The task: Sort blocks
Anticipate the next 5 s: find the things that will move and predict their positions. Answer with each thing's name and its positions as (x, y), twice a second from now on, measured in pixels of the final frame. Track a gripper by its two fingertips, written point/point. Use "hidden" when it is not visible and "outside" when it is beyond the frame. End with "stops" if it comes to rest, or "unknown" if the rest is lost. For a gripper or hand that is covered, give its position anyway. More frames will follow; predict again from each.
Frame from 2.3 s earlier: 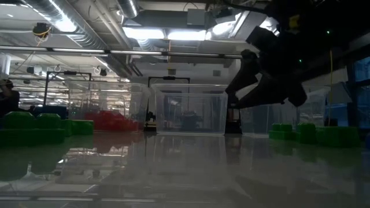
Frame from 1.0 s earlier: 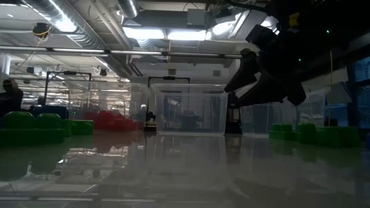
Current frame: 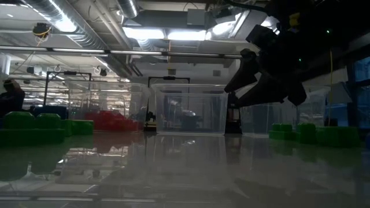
red toy block: hidden hidden hidden (2, 39) (65, 35) (110, 44) (114, 63) (113, 89) (109, 114) stops
robot's left gripper: outside outside outside outside (99, 34)/(102, 29) (126, 49)/(130, 51) (122, 69)/(127, 71) (116, 73)/(125, 75) (135, 59)/(141, 56) (108, 53)/(110, 40) (3, 59)/outside

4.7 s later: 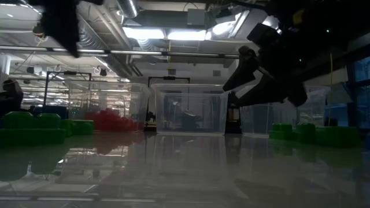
robot's left gripper: (77, 56)/(79, 40) outside outside outside outside outside outside outside outside outside (82, 41)/(88, 36)

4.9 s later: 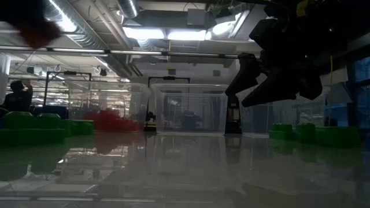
red toy block: (39, 33) (104, 54) (101, 89) (102, 116) stops
robot's left gripper: (53, 44)/(60, 37) (106, 56)/(113, 58) (111, 70)/(118, 72) (115, 72)/(125, 74) (120, 55)/(125, 49) (88, 60)/(82, 45) outside outside outside outside outside

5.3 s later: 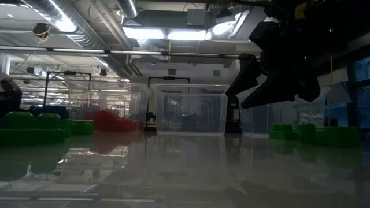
red toy block: hidden hidden hidden (115, 54) (115, 76) (120, 116) stops
robot's left gripper: outside outside (97, 43)/(99, 35) (119, 59)/(125, 60) (112, 69)/(121, 71) (115, 60)/(124, 59) (119, 36)/(117, 24) (59, 52)/(47, 23) outside outside outside

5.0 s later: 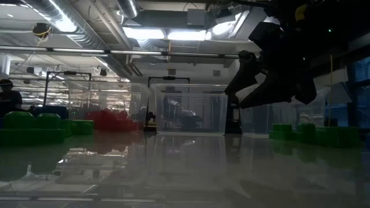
red toy block: hidden hidden hidden hidden hidden (15, 10) (47, 28) (100, 58) (103, 112) (91, 116) (91, 116)
robot's left gripper: outside outside outside outside outside outside (111, 34)/(116, 28) (113, 65)/(118, 65) (109, 74)/(119, 75) (128, 52)/(133, 44) (73, 54)/(73, 35)

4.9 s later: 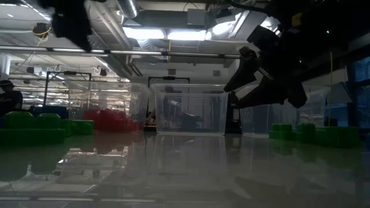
long green toy block: (28, 130) (28, 130) (28, 130) (28, 130) (28, 130) (28, 130) (32, 130) (35, 131) stops
robot's left gripper: (91, 51)/(92, 35) outside outside outside outside outside outside outside outside outside outside

